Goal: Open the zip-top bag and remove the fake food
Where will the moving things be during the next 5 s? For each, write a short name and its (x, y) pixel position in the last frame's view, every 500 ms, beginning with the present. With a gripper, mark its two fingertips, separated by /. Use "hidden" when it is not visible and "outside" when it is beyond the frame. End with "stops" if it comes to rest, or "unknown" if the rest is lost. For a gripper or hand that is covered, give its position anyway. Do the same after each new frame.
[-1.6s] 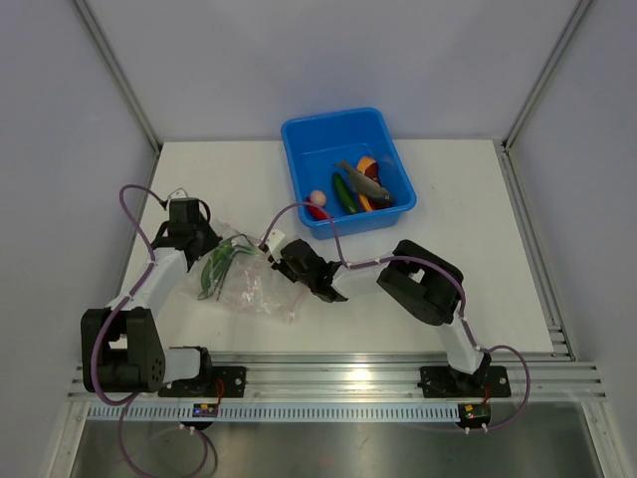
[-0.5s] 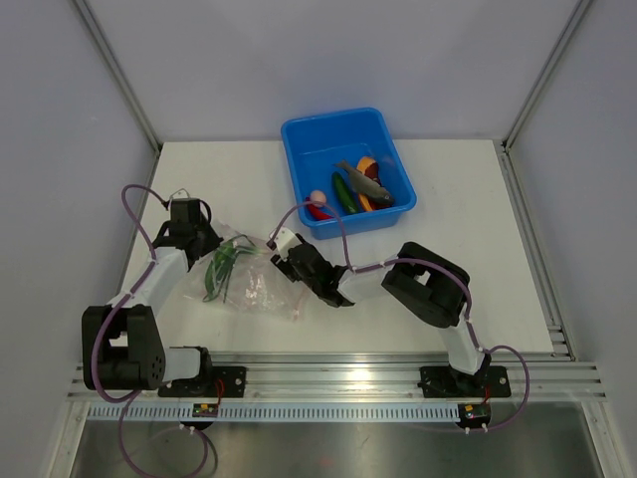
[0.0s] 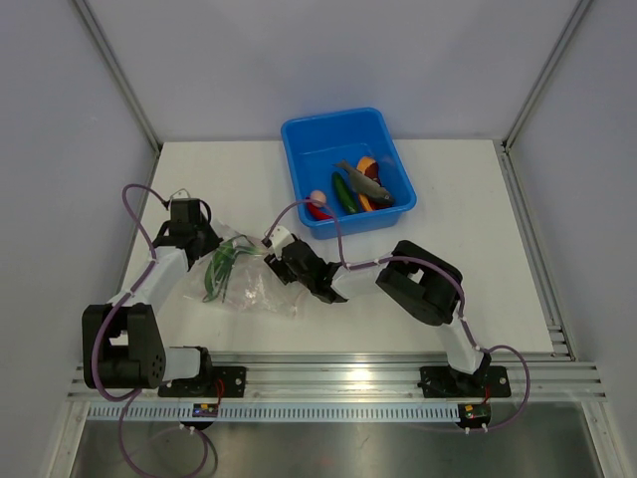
robot's left gripper: (215, 242)/(215, 242) (215, 241)/(215, 241) (215, 241)/(215, 241) (215, 241)/(215, 241) (216, 241)/(216, 241) (216, 241)/(216, 241) (214, 243)/(214, 243) (198, 249)/(222, 233) (210, 230)/(239, 215) (236, 218)/(263, 207) (257, 240)/(280, 231)
robot's right gripper: (277, 265)/(289, 253) (278, 265)/(284, 258) (284, 258)/(293, 250) (288, 260)/(300, 249) (289, 261)/(299, 253) (290, 258)/(290, 258) (289, 257)/(291, 254) (288, 260)/(293, 255) (289, 261)/(294, 257) (283, 260)/(296, 249) (280, 260)/(295, 247)

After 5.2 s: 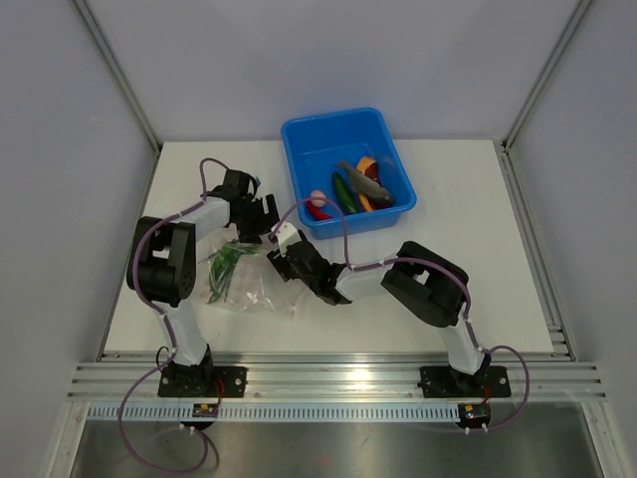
clear zip-top bag: (248, 272) (249, 270) (251, 268) (249, 267) (244, 264) (246, 262) (248, 259) (250, 257) (248, 257) (247, 256) (246, 249)
fake spring onion: (235, 259) (238, 256) (240, 257) (237, 256) (230, 251) (233, 246) (237, 241) (240, 236) (237, 235) (237, 234) (247, 225)
fake green chili pepper: (215, 278) (219, 273) (222, 273) (219, 273) (208, 266) (212, 258) (217, 250) (220, 243) (216, 243) (210, 245) (205, 250)
robot's left gripper: (263, 241)/(284, 233) (274, 241)/(288, 236) (277, 244)/(288, 243) (272, 246)/(283, 245) (258, 241)/(271, 239) (216, 226)/(248, 216) (212, 223)/(243, 213) (218, 224)/(241, 217) (219, 228)/(219, 228) (211, 227)/(211, 227) (201, 236)/(201, 236)
robot's right gripper: (279, 261)/(294, 248) (278, 263)/(295, 249) (279, 261)/(296, 248) (282, 258)/(293, 250) (283, 257)/(283, 257) (287, 257)/(287, 257) (287, 259)/(287, 259) (287, 260)/(287, 260) (286, 260)/(286, 260) (284, 254)/(284, 254) (292, 246)/(292, 246)

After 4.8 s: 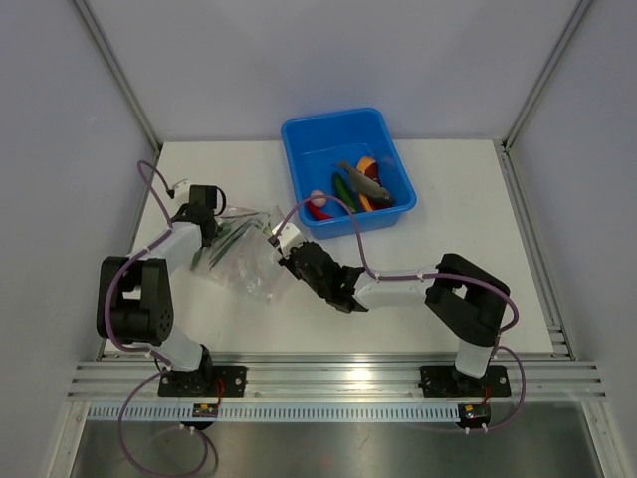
clear zip-top bag: (245, 253) (249, 241) (253, 235) (254, 243) (255, 251) (256, 253) (256, 253) (254, 254) (252, 256) (253, 256) (253, 262)
fake spring onion: (241, 231) (262, 213) (303, 178) (333, 158) (349, 151) (346, 175) stops
fake green chili pepper: (204, 250) (206, 249) (208, 247) (212, 247) (218, 250) (220, 251) (221, 251) (221, 252) (222, 253) (239, 252) (258, 258)
robot's left gripper: (203, 234)/(203, 234) (200, 236)/(200, 236) (199, 235)/(199, 235) (202, 237)/(202, 237) (205, 237)/(205, 237) (206, 237)/(206, 237) (207, 237)/(207, 237) (206, 238)/(206, 238) (207, 242)/(207, 242) (211, 226)/(211, 226) (218, 227)/(218, 227)
robot's right gripper: (290, 249)/(290, 249) (304, 240)/(304, 240) (331, 220)/(331, 220) (361, 200)/(361, 200) (367, 195)/(367, 195) (358, 194)/(374, 194) (329, 209)/(338, 206) (302, 244)/(304, 242) (297, 254)/(298, 253) (286, 255)/(287, 253) (284, 267)/(291, 258)

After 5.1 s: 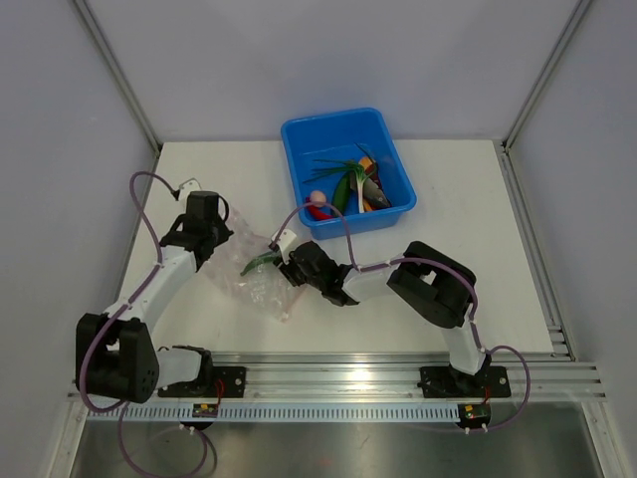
clear zip-top bag: (253, 265) (252, 268) (252, 266) (253, 264) (253, 261) (256, 259) stops
fake green chili pepper: (263, 261) (260, 261) (258, 258) (256, 255) (254, 252) (254, 251) (256, 250) (259, 248) stops
robot's left gripper: (220, 231)/(220, 231) (221, 238)/(223, 237) (225, 235)/(233, 232) (245, 238)/(255, 236) (223, 228)/(252, 221) (227, 234)/(256, 227) (246, 251)/(264, 247) (253, 244)/(270, 241) (251, 249)/(268, 247) (241, 243)/(269, 238) (249, 237)/(273, 232)
robot's right gripper: (282, 268)/(290, 258) (274, 277)/(289, 256) (272, 280)/(284, 252) (269, 281)/(280, 253) stops

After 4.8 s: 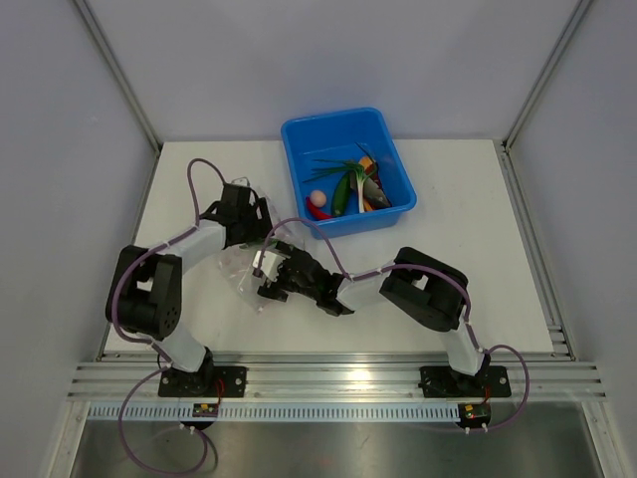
clear zip-top bag: (260, 253) (256, 261) (254, 268) (253, 270) (255, 269) (250, 271) (246, 269) (245, 270) (241, 271) (234, 270) (232, 257)
fake green chili pepper: (262, 245) (262, 251) (262, 257) (260, 261) (258, 262) (255, 266) (255, 269) (261, 265) (270, 257) (278, 236) (310, 187)
robot's left gripper: (246, 238)/(271, 232) (257, 241)/(265, 240) (261, 249)/(263, 249) (259, 252)/(260, 252) (259, 252)/(260, 252) (258, 253)/(258, 253) (249, 252)/(250, 252) (249, 250)/(249, 250) (247, 250)/(247, 250) (228, 248)/(228, 248) (226, 239)/(226, 239)
robot's right gripper: (267, 282)/(279, 253) (267, 281)/(279, 252) (269, 281)/(281, 253) (273, 274)/(287, 247) (271, 279)/(282, 254) (273, 277)/(279, 260) (275, 278)/(278, 267) (272, 274)/(274, 263) (284, 266)/(285, 256) (297, 244)/(302, 234) (328, 208)/(338, 200)

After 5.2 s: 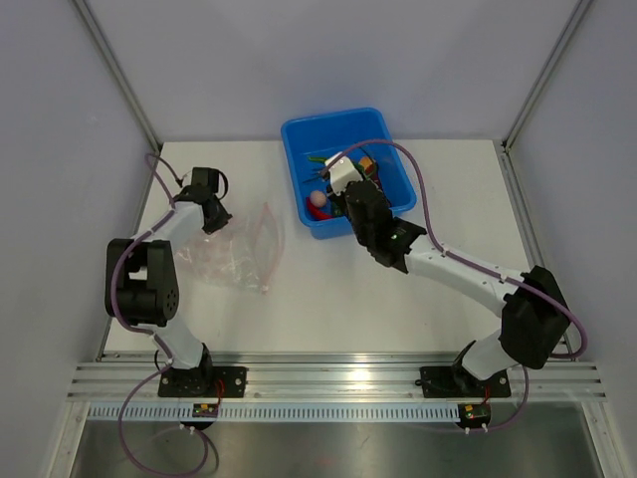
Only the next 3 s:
clear zip-top bag: (232, 249) (228, 241) (227, 237) stops
fake green chili pepper: (329, 161) (344, 139) (351, 153) (328, 187) (316, 182) stops
robot's left gripper: (220, 225)/(220, 225) (209, 222)/(230, 207) (210, 208)/(234, 191) (221, 218)/(246, 200) (217, 217)/(243, 202) (211, 248)/(238, 239) (217, 267)/(243, 259)
robot's right gripper: (347, 189)/(357, 182) (357, 165)/(368, 160) (356, 176)/(372, 169) (349, 173)/(378, 165) (384, 175)/(419, 184) (427, 232)/(457, 241) (414, 256)/(442, 264)

